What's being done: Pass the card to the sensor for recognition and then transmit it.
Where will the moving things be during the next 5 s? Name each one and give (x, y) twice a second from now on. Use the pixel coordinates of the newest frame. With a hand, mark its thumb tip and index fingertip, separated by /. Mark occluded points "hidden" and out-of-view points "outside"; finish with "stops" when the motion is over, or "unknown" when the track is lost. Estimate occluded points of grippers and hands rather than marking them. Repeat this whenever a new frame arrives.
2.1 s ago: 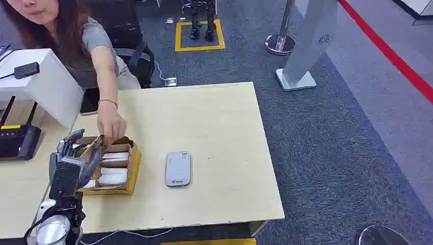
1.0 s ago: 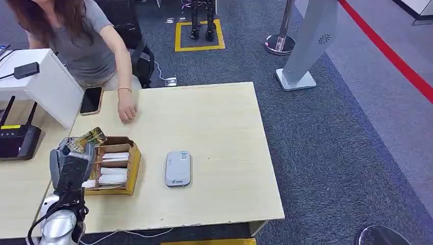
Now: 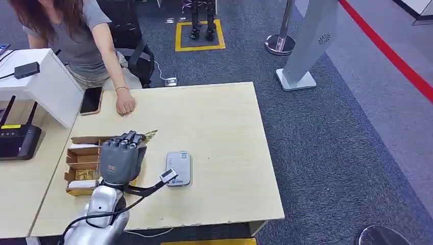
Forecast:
gold patterned card: (143, 139) hidden hidden hidden (170, 157) (119, 129) (77, 115) (63, 109) (80, 100) (108, 99) (121, 104)
left robot hand: (143, 144)/(143, 137) (158, 153)/(160, 146) (173, 162)/(177, 156) (178, 164)/(183, 158) (172, 160)/(175, 155) (121, 132)/(113, 126) (79, 118)/(66, 113) (61, 116)/(50, 109) (69, 118)/(45, 102) (70, 126)/(22, 105) (62, 132)/(3, 112)
human hand on the right: (117, 110)/(122, 115) (117, 110)/(121, 115) (116, 110)/(121, 114) (116, 110)/(121, 114) (115, 107)/(121, 113) (107, 91)/(121, 104) (87, 96)/(104, 100) (75, 102)/(78, 109) (84, 93)/(88, 100) (101, 95)/(105, 101) (110, 105)/(114, 112)

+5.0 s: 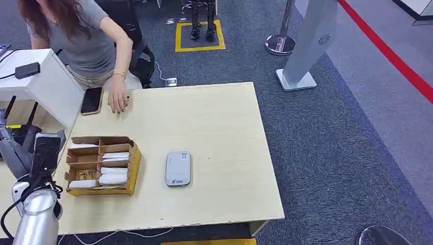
left robot hand: (62, 132)/(3, 112) (62, 166)/(13, 137) (66, 196)/(42, 164) (62, 200)/(46, 166) (78, 197)/(66, 162) (83, 198)/(73, 163) (90, 198)/(80, 164) (93, 198)/(85, 164) (95, 199)/(89, 165) (97, 198)/(92, 164) (100, 195)/(96, 160)
human hand on the right: (110, 105)/(114, 112) (111, 117)/(119, 125) stops

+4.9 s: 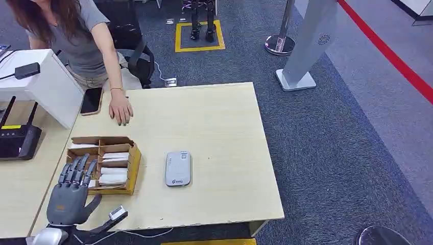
small white packet: (113, 179) (113, 179) (113, 179) (113, 179) (112, 177) (96, 153) (79, 129) hidden hidden hidden hidden
left robot hand: (99, 195)/(95, 160) (104, 194)/(100, 159) (110, 193)/(107, 158) (110, 185)/(109, 178) (110, 184)/(110, 178) (97, 159)/(95, 154) (83, 133)/(81, 129) (76, 98)/(76, 92) (73, 74)/(70, 64) (82, 95)/(64, 71) (92, 116)/(57, 78)
human hand on the right: (112, 118)/(120, 125) (112, 118)/(120, 125) (112, 118)/(120, 125) (112, 118)/(120, 125) (112, 118)/(120, 125) (110, 116)/(116, 122) (108, 115)/(112, 119) (81, 77)/(87, 88) (65, 50)/(71, 66) (88, 65)/(96, 79) (111, 80)/(121, 91)

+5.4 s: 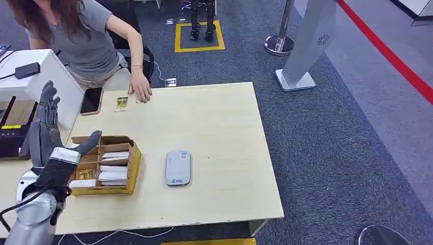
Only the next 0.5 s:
left robot hand: (99, 133)/(51, 84) (94, 162)/(66, 118)

